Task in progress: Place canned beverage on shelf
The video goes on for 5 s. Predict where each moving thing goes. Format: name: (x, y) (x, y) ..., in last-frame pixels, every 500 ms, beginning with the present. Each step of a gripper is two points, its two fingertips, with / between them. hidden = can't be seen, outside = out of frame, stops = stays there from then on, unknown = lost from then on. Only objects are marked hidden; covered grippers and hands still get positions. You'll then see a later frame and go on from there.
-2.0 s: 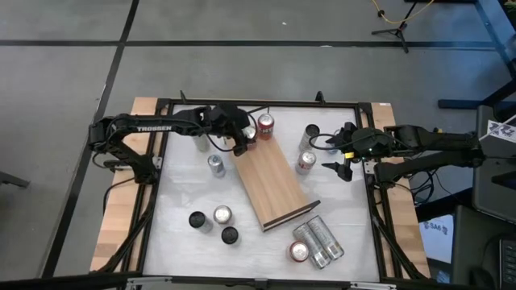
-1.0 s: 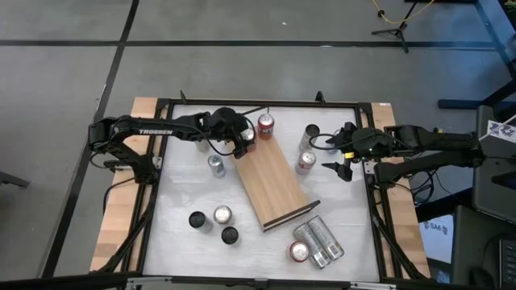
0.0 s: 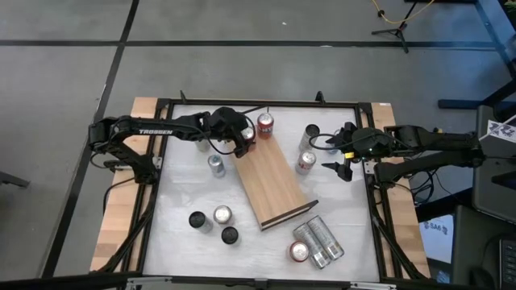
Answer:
robot's left gripper: (248, 126)/(255, 142) (255, 116)/(263, 133) (249, 121)/(258, 138) (241, 124)/(252, 141) (239, 124)/(252, 139) (238, 126)/(251, 140) (239, 125)/(253, 137) (241, 128)/(255, 139) (242, 129)/(255, 139) (244, 129)/(254, 138) (250, 132)/(258, 142)

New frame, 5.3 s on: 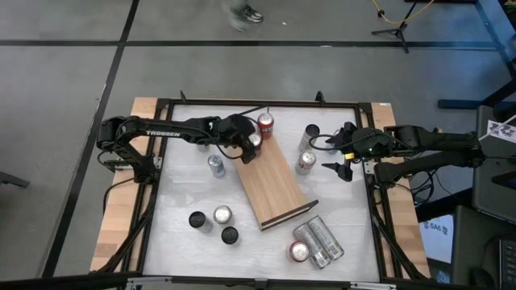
robot's left gripper: (253, 136)/(259, 148) (252, 135)/(259, 149) (252, 134)/(259, 148) (251, 133)/(260, 149) (251, 132)/(260, 149) (250, 126)/(259, 144) (258, 147)/(264, 163) (266, 163)/(269, 171) (264, 158)/(264, 159) (259, 153)/(259, 153) (258, 146)/(258, 146)

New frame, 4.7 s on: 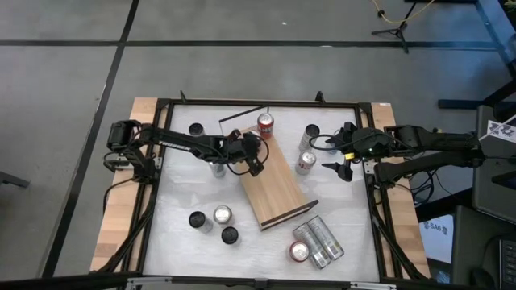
red soda can: (253, 143) (252, 137) (251, 135) (248, 130) stops
robot's left gripper: (259, 150)/(259, 150) (259, 146)/(259, 146) (257, 143)/(257, 143) (255, 137)/(255, 137) (255, 136)/(255, 136) (264, 157)/(264, 157) (264, 176)/(264, 176) (264, 178)/(264, 178) (265, 172)/(266, 177) (264, 168)/(267, 177) (264, 166)/(267, 175)
robot's right gripper: (322, 165)/(326, 143) (322, 164)/(326, 143) (322, 165)/(326, 143) (322, 164)/(326, 143) (322, 164)/(326, 143) (322, 165)/(326, 143) (319, 172)/(319, 150) (322, 182)/(317, 161) (304, 172)/(307, 151) (306, 155)/(317, 140) (303, 160)/(315, 145)

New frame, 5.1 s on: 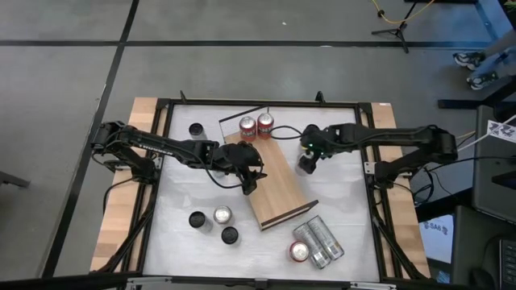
silver soda can with red lettering: (306, 164) (309, 168) (316, 174) (324, 178) (332, 180) (339, 182) (336, 183) (332, 184) (331, 184) (329, 182) (316, 167)
robot's left gripper: (264, 166)/(267, 175) (264, 166)/(267, 175) (264, 166)/(267, 175) (264, 166)/(267, 175) (264, 166)/(267, 175) (264, 166)/(267, 175) (267, 165)/(269, 174) (271, 164)/(273, 174) (271, 166)/(273, 176) (270, 164)/(272, 174) (256, 152)/(257, 163)
robot's right gripper: (302, 161)/(314, 146) (302, 164)/(314, 149) (314, 177)/(317, 158) (329, 191)/(322, 172) (337, 193)/(329, 175) (332, 193)/(329, 178) (323, 193)/(323, 178) (321, 194)/(321, 179) (322, 196)/(322, 180) (319, 194)/(319, 180) (304, 176)/(306, 160)

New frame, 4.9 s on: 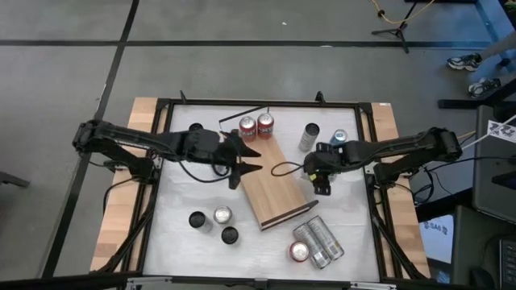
silver soda can with red lettering: (324, 171) (281, 151) (264, 154) (259, 156) (258, 158) (258, 159) (259, 161) (257, 167) (257, 172) (259, 174) (262, 174)
robot's left gripper: (261, 156)/(262, 166) (247, 142)/(249, 152) (247, 151)/(250, 161) (243, 157)/(246, 167) (244, 151)/(248, 161) (246, 151)/(250, 160) (248, 150)/(252, 160) (247, 151)/(251, 160) (248, 164)/(249, 174) (252, 168)/(252, 178) (254, 168)/(254, 178)
robot's right gripper: (311, 181)/(312, 166) (274, 161)/(280, 146) (256, 163)/(262, 148) (251, 162)/(259, 147) (251, 163)/(258, 149) (251, 166)/(258, 151) (250, 168)/(258, 151) (250, 170)/(257, 152) (257, 180)/(261, 161) (260, 187)/(262, 167) (268, 188)/(268, 168)

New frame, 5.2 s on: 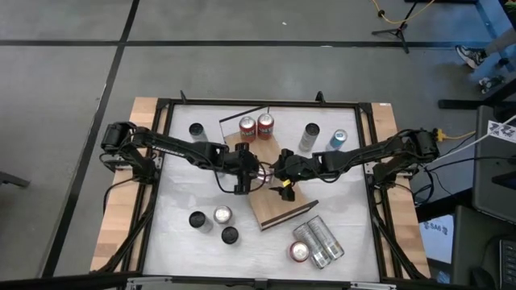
silver soda can with red lettering: (263, 174) (262, 173) (261, 172) (260, 172) (260, 171) (262, 171) (265, 171) (279, 178) (288, 184) (292, 188) (290, 188)
robot's left gripper: (255, 167)/(255, 177) (255, 166)/(255, 176) (255, 165)/(256, 175) (256, 165)/(256, 175) (255, 165)/(256, 175) (246, 160)/(247, 171) (247, 164)/(247, 174) (257, 169)/(258, 179) (265, 173)/(266, 183) (276, 176)/(277, 186) (278, 175)/(279, 185)
robot's right gripper: (269, 188)/(270, 168) (268, 185)/(269, 165) (267, 187)/(268, 168) (265, 181)/(267, 165) (265, 181)/(267, 166) (268, 185)/(270, 170) (281, 182)/(281, 165) (292, 186)/(292, 170) (305, 195)/(306, 179) (306, 198)/(308, 183) (301, 198)/(303, 183)

